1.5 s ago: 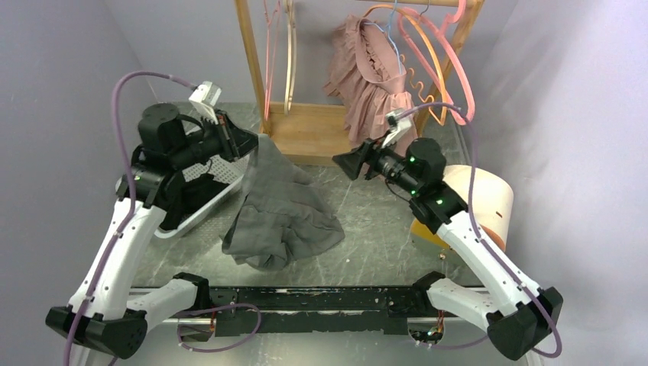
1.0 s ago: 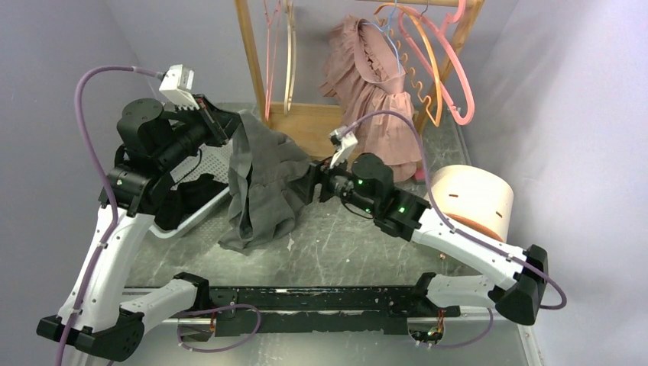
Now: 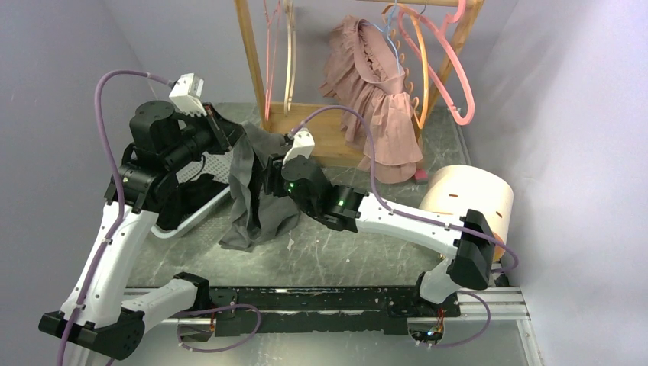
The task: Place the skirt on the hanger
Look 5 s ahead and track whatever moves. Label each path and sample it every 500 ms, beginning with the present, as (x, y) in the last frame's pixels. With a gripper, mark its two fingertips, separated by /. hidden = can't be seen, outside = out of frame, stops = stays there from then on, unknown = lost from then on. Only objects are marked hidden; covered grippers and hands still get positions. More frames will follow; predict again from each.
gray pleated skirt: (260, 190) (265, 193) (270, 196) (284, 195) (287, 197) (287, 197) (288, 196) (288, 194) (288, 187) (287, 207) (288, 228)
robot's left gripper: (245, 128)/(245, 128) (241, 139)/(242, 139) (243, 165)/(250, 164) (249, 196)/(266, 194) (264, 235)/(282, 235) (259, 246)/(279, 245) (259, 226)/(262, 225) (247, 205)/(248, 205) (233, 151)/(234, 150) (257, 191)/(258, 191) (259, 216)/(273, 214)
robot's right gripper: (261, 173)/(275, 171) (280, 181)/(290, 179) (311, 168)/(311, 168) (334, 165)/(335, 165) (335, 166)/(335, 166) (333, 164)/(333, 164) (334, 165)/(334, 165) (339, 163)/(339, 163) (363, 150)/(363, 150) (368, 179)/(368, 179) (354, 191)/(354, 191)

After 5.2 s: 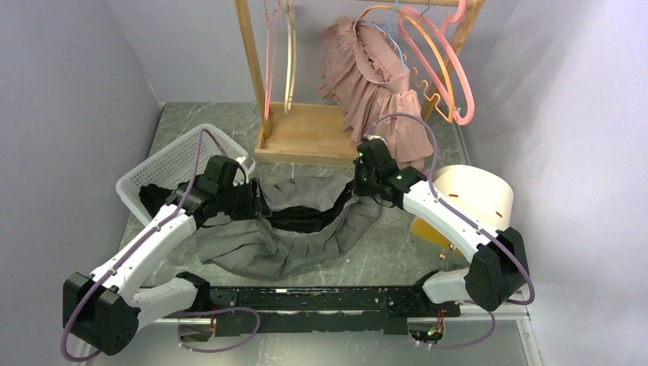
gray pleated skirt: (288, 228) (287, 228) (295, 189) (302, 207) (306, 226) stops
beige hanger: (291, 53) (291, 53) (291, 53) (291, 53) (291, 53) (291, 53) (291, 53) (292, 52) (300, 49) (311, 49) (328, 50)
robot's left gripper: (257, 215)/(270, 213) (252, 204)/(253, 204) (224, 150)/(225, 150) (241, 180)/(242, 180) (253, 213)/(254, 213) (257, 207)/(258, 207) (261, 201)/(262, 201) (265, 197)/(265, 197) stops
robot's right gripper: (353, 187)/(354, 187) (352, 183)/(353, 183) (381, 145)/(382, 145) (374, 173)/(375, 173) (358, 204)/(364, 204) (348, 167)/(368, 165) (294, 91)/(317, 90) (279, 55)/(300, 56) (308, 55)/(309, 55) (318, 56)/(319, 56) (337, 55)/(337, 54)

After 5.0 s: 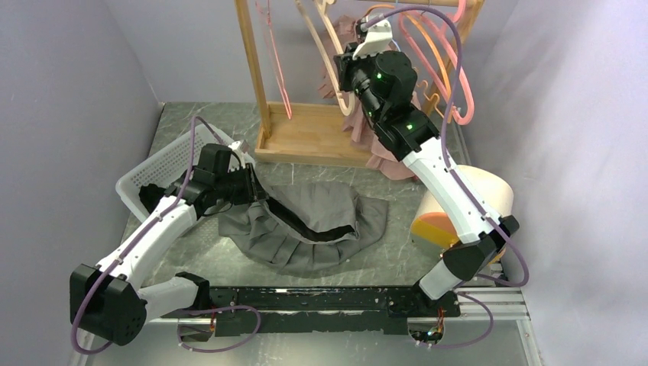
beige hanger: (329, 51) (347, 107) (373, 104) (301, 161) (300, 190) (297, 209) (292, 210) (296, 208) (311, 207) (338, 220) (339, 226)
robot's left gripper: (260, 197)/(267, 196) (250, 190)/(266, 187) (227, 157)/(248, 157) (187, 135)/(216, 149) (255, 179)/(264, 203) (264, 203)/(266, 214) (269, 209)/(269, 210) (270, 207)/(270, 209) (257, 189)/(265, 201) (245, 225)/(257, 223) (250, 229)/(257, 226)
robot's right gripper: (337, 56)/(337, 56) (369, 128)/(369, 128) (401, 145)/(402, 145) (339, 175)/(339, 175) (332, 206)/(332, 205) (332, 212)/(332, 211) (322, 216)/(321, 194) (287, 206)/(287, 195) (297, 197)/(297, 197) (331, 214)/(331, 213) (326, 221)/(327, 220)

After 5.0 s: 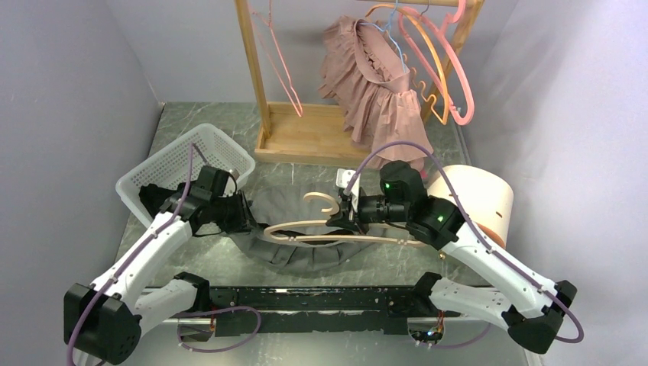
gray pleated skirt: (305, 226) (305, 226) (299, 229) (292, 231) (284, 231) (280, 229) (276, 224) (265, 223) (259, 227) (259, 228) (252, 222)
beige hanger: (339, 226) (338, 222) (338, 216) (322, 217) (307, 218) (303, 215) (308, 211) (309, 207) (303, 203) (297, 200) (280, 173)
robot's left gripper: (250, 229)/(257, 226) (255, 219)/(256, 219) (262, 210)/(262, 210) (272, 205)/(272, 205) (284, 210)/(285, 210) (288, 211)/(289, 210) (270, 179)/(274, 186) (260, 157)/(268, 182) (270, 184)/(271, 207) (277, 205)/(277, 206) (259, 180)/(260, 182)
robot's right gripper: (326, 221)/(326, 220) (323, 216)/(323, 216) (327, 202)/(327, 202) (313, 212)/(314, 212) (297, 208)/(297, 207) (294, 204)/(294, 204) (301, 200)/(301, 200) (300, 196)/(300, 195) (293, 201)/(294, 200) (289, 201)/(289, 200) (318, 201)/(325, 171)

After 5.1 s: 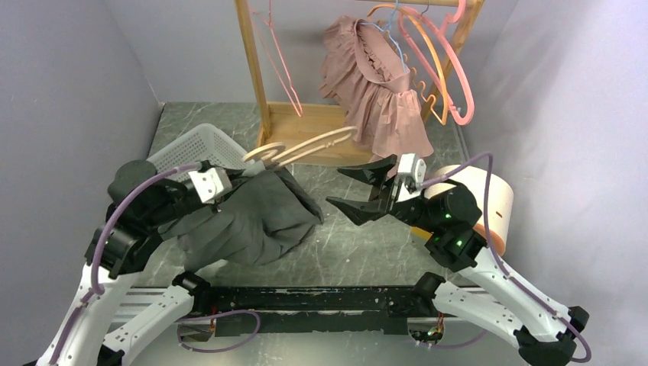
gray pleated skirt: (249, 219) (245, 220) (243, 220) (248, 226) (252, 224) (256, 220) (260, 217) (267, 214) (275, 212) (279, 219) (269, 219)
beige hanger: (273, 162) (271, 160) (267, 161) (264, 181) (263, 187) (263, 186) (263, 186) (276, 181) (285, 184) (280, 187) (275, 192)
robot's left gripper: (252, 172)/(253, 174) (246, 169)/(247, 171) (246, 171)/(247, 173) (235, 192)/(236, 194) (236, 211)/(237, 213) (236, 203)/(237, 205) (247, 198)/(247, 200) (267, 181)/(267, 183) (271, 190)/(271, 192) (262, 196)/(262, 198) (253, 202)/(254, 205)
robot's right gripper: (326, 195)/(336, 168) (322, 196)/(336, 191) (314, 203)/(324, 202) (328, 178)/(328, 178) (347, 156)/(347, 156) (351, 149)/(351, 149) (334, 154)/(334, 154) (319, 171)/(320, 170) (314, 182)/(321, 167) (313, 178)/(317, 168) (332, 174)/(342, 160)

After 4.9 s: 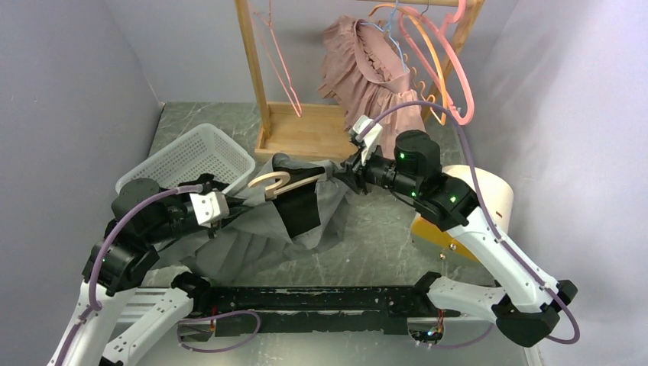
gray pleated skirt: (267, 219) (276, 219) (281, 221) (290, 218) (313, 213) (331, 203) (341, 170) (343, 95) (336, 83) (341, 85) (347, 91)
beige hanger: (273, 192) (280, 192) (285, 191) (292, 186) (307, 173) (322, 150) (339, 103) (343, 39) (349, 23) (350, 27) (351, 33)
robot's left gripper: (253, 202)/(253, 204) (262, 199)/(262, 201) (264, 199)/(264, 201) (254, 193)/(255, 196) (207, 160)/(228, 177) (211, 151)/(237, 163) (230, 154)/(253, 166) (228, 157)/(250, 171) (229, 159)/(251, 171) (223, 158)/(253, 166) (216, 160)/(246, 159)
robot's right gripper: (334, 172)/(340, 164) (309, 181)/(312, 166) (298, 193)/(298, 190) (313, 189)/(313, 188) (327, 184)/(327, 183) (339, 171)/(339, 170) (350, 121)/(350, 121) (347, 57)/(348, 57) (352, 43)/(353, 43) (350, 47)/(369, 45) (371, 75)/(391, 72)

